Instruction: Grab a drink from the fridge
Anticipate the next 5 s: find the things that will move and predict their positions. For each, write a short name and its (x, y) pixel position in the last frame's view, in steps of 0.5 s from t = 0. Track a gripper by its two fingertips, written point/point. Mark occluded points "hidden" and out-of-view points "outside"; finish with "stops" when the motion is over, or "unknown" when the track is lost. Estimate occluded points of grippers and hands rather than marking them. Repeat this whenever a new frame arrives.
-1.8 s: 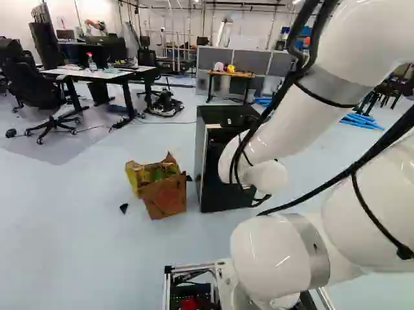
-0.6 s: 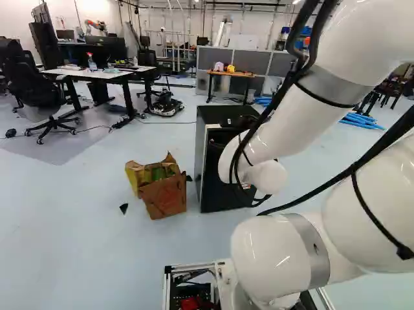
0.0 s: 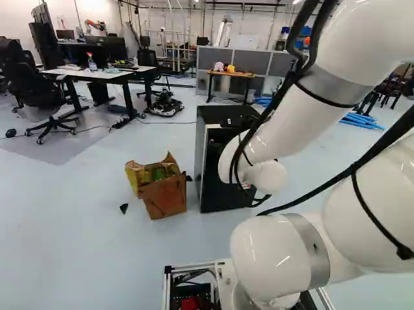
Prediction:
black mini fridge door: (236, 169) (236, 170) (237, 171) (239, 172) (241, 173) (242, 173) stops

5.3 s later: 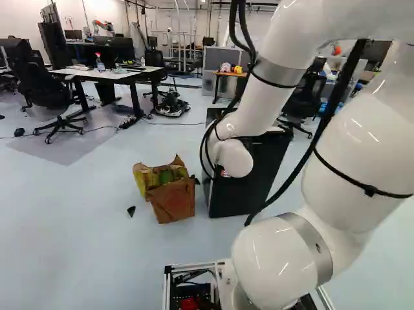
robot's right gripper: (213, 132)/(240, 138) (214, 132)/(240, 139) (216, 132)/(241, 139) (216, 133)/(241, 140) (215, 135)/(240, 142) (214, 137)/(238, 143) (214, 135)/(238, 142) (216, 134)/(239, 142) (219, 134)/(241, 143) (221, 135)/(243, 145) (223, 136)/(244, 147)

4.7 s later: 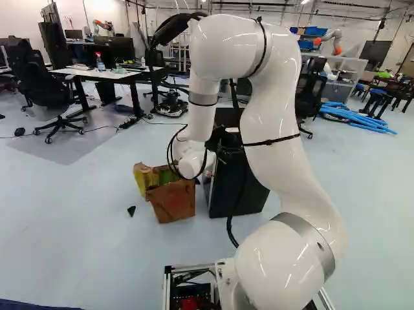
black mini fridge door: (245, 173) (246, 176) (246, 177) (247, 179) (250, 184) (253, 188) (259, 193) (264, 197) (269, 199) (275, 201) (280, 203)
robot's right gripper: (222, 135)/(243, 146) (223, 137)/(245, 147) (227, 138)/(248, 150) (231, 141)/(252, 154) (235, 146)/(257, 159) (242, 152)/(265, 167) (252, 159)/(276, 176) (264, 163)/(289, 184) (277, 169)/(298, 194) (286, 170)/(302, 197) (294, 171)/(304, 200)

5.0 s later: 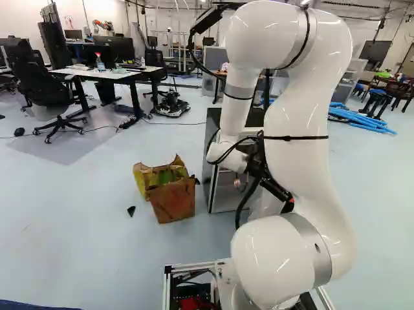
black mini fridge door: (280, 203) (287, 203) (294, 203) (300, 202) (306, 200) (311, 199) stops
robot's right gripper: (294, 171)/(304, 200) (303, 172)/(306, 200) (312, 174)/(309, 200) (318, 176)/(310, 200) (324, 177)/(311, 199) (334, 176)/(318, 195) (338, 174)/(323, 194) (337, 168)/(333, 193) (330, 161)/(339, 187) (318, 155)/(337, 180) (303, 151)/(328, 173)

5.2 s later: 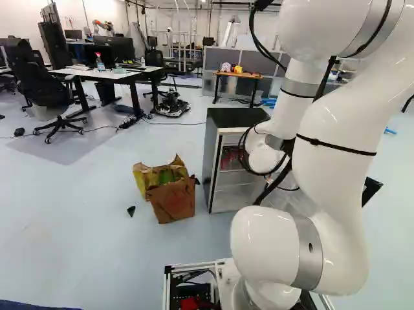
robot's right gripper: (296, 152)/(323, 172) (279, 155)/(307, 170) (262, 156)/(289, 167) (246, 158)/(272, 164) (236, 158)/(259, 161) (231, 158)/(253, 161) (228, 160)/(249, 161) (227, 160)/(247, 161) (227, 159)/(246, 160) (227, 162)/(245, 163) (225, 163)/(243, 164)

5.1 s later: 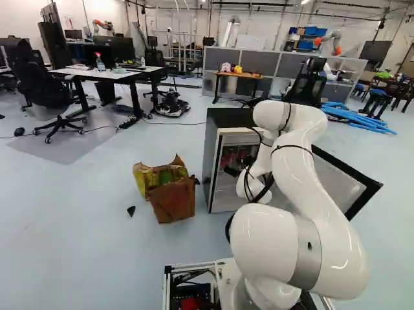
robot's right gripper: (224, 163)/(242, 164) (224, 163)/(241, 162) (222, 162)/(239, 161) (221, 161)/(237, 159) (221, 161)/(237, 158) (221, 163)/(237, 160) (222, 162)/(234, 159) (223, 161)/(232, 159) stops

